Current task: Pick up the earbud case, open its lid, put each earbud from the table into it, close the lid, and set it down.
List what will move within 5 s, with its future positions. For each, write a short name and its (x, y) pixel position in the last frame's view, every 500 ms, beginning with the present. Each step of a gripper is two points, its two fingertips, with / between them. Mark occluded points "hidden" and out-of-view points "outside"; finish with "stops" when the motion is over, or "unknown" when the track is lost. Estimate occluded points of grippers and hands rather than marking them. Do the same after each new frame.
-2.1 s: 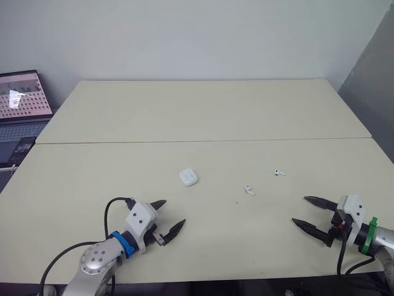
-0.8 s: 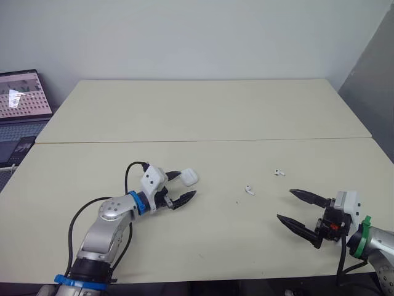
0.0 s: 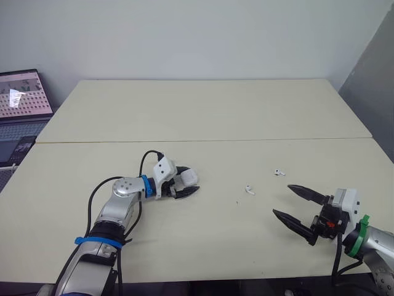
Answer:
white earbud case: (189, 177) (193, 172) (212, 163) (237, 155) (235, 157) (235, 160) (250, 196) (239, 198) (230, 198) (226, 195) (226, 194)
left gripper: (191, 169)/(200, 187) (194, 163)/(203, 179) (214, 151)/(220, 173) (242, 140)/(242, 170) (240, 140)/(242, 173) (237, 139)/(242, 177) (209, 167)/(214, 189) (227, 188)/(223, 213) (230, 188)/(228, 212) (228, 190)/(229, 203) (228, 189)/(229, 201)
right gripper: (287, 186)/(273, 210) (286, 173)/(270, 194) (267, 164)/(255, 178) (241, 160)/(235, 166) (239, 161)/(233, 166) (240, 164)/(235, 169) (258, 194)/(254, 204) (244, 192)/(243, 205) (236, 194)/(234, 205) (233, 193)/(230, 204) (233, 188)/(231, 203)

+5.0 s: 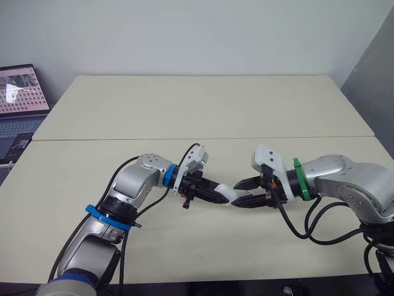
white earbud case: (226, 194) (226, 192) (226, 189) (223, 184) (217, 177) (211, 170) (205, 163) (199, 156) (198, 157) (199, 159) (199, 161)
white earbud: hidden hidden (249, 191) (249, 191) (249, 191) (250, 191) (251, 192) (252, 193) (264, 203) (278, 216) (293, 229)
left gripper: (228, 189)/(229, 201) (228, 186)/(230, 198) (228, 184)/(230, 196) (225, 180)/(227, 191) (219, 175)/(221, 185) (212, 169)/(216, 178) (207, 162)/(211, 170) (201, 156)/(206, 163) (199, 156)/(205, 163) (199, 159)/(205, 166) (199, 161)/(206, 168)
right gripper: (233, 188)/(231, 203) (234, 180)/(230, 200) (235, 172)/(229, 196) (242, 166)/(234, 190) (251, 160)/(242, 183) (256, 162)/(247, 181) (253, 175)/(247, 188) (251, 187)/(247, 194) (262, 195)/(261, 208) (276, 203)/(279, 224) (291, 210)/(296, 240)

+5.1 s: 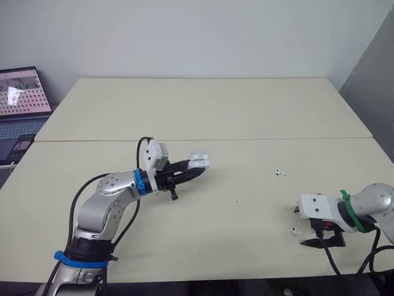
white earbud case: (199, 162) (200, 163) (201, 162) (202, 160) (203, 159) (209, 146) (217, 127) (221, 123) (223, 122) (223, 123) (208, 140)
white earbud: (295, 231) (294, 232) hidden hidden hidden hidden (234, 116) (225, 112) (225, 118) (223, 123) (205, 140)
left gripper: (199, 162)/(206, 169) (200, 163)/(206, 170) (201, 161)/(208, 168) (202, 159)/(208, 166) (204, 158)/(210, 166) (210, 145)/(217, 152) (219, 126)/(226, 132) (224, 123)/(232, 129) (225, 123)/(232, 129) (223, 124)/(231, 130) (209, 139)/(216, 145)
right gripper: (294, 212)/(299, 243) (291, 214)/(293, 241) (289, 223)/(290, 237) (290, 228)/(290, 235) (286, 220)/(286, 226) (264, 171)/(261, 177) (235, 113)/(228, 118) (226, 109)/(218, 112) (228, 116)/(220, 119) (231, 117)/(214, 127) (270, 141)/(254, 154)

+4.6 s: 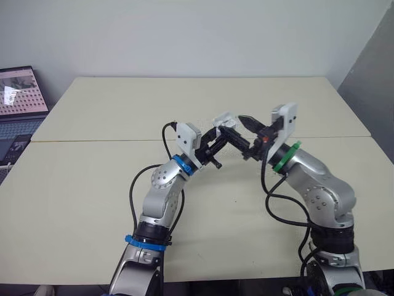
white earbud case: (225, 123) (204, 144) (204, 145) (205, 147) (205, 148) (205, 148) (206, 149) (208, 149) (209, 150) (209, 152) (210, 154)
white earbud: (223, 123) (201, 144) (201, 146) (201, 147) (201, 148) (202, 148) (203, 149) (205, 149) (205, 150) (206, 152) (206, 153)
white earbud: hidden (280, 173) (283, 192) (287, 212) (291, 227) (294, 226) (295, 224) (292, 223) (292, 223) (292, 225) (278, 201)
left gripper: (224, 124)/(231, 131) (205, 142)/(212, 148) (205, 144)/(213, 150) (205, 146)/(213, 152) (206, 147)/(213, 154) (206, 147)/(213, 154) (207, 148)/(214, 154) (208, 148)/(216, 155) (209, 149)/(216, 156) (210, 151)/(217, 158) (210, 152)/(217, 159)
right gripper: (238, 116)/(218, 126) (278, 147)/(263, 160) (281, 174)/(272, 186) (284, 202)/(281, 212) (287, 223)/(290, 233) (293, 220)/(297, 236) (297, 217)/(300, 237) (291, 216)/(292, 232) (290, 217)/(291, 232) (290, 222)/(290, 232) (277, 198)/(276, 206)

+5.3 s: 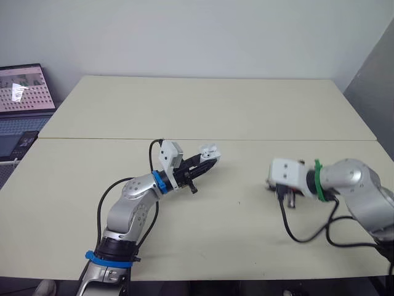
white earbud case: (211, 154) (215, 153) (217, 153) (218, 153) (220, 155) (225, 166) (227, 175) (227, 176) (229, 176) stops
white earbud: (207, 154) (211, 152) (212, 152) (214, 152) (215, 153) (221, 166) (223, 175) (223, 176) (225, 175) hidden hidden
white earbud: (268, 182) (238, 139) (233, 143) (227, 146) (225, 151) (231, 165) (233, 176) (233, 177) (236, 176) hidden hidden
left gripper: (211, 152)/(217, 159) (215, 151)/(223, 157) (217, 152)/(225, 158) (218, 152)/(226, 159) (219, 153)/(227, 160) (225, 165)/(232, 174) (227, 174)/(233, 184) (227, 174)/(233, 185) (229, 174)/(235, 184) stops
right gripper: (268, 179)/(267, 187) (238, 133)/(233, 140) (233, 136)/(228, 143) (228, 139)/(222, 146) (238, 130)/(226, 142) (247, 140)/(238, 148) (242, 159)/(240, 162) (238, 165)/(235, 168) (235, 166)/(233, 170) stops

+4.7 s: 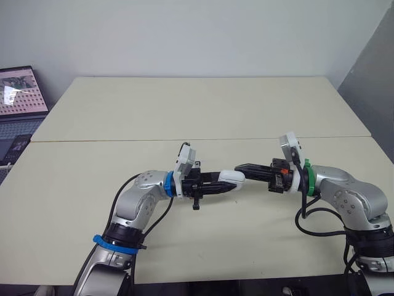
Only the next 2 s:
white earbud case: (231, 179) (230, 178) (224, 183) (216, 189) (216, 184)
left gripper: (231, 175)/(237, 186) (229, 173)/(235, 183) (224, 178)/(229, 187) (218, 184)/(222, 195) (217, 179)/(223, 194)
right gripper: (236, 166)/(234, 169) (235, 168)/(233, 171) (246, 175)/(244, 177) (267, 187)/(266, 189) (273, 192)/(272, 194)

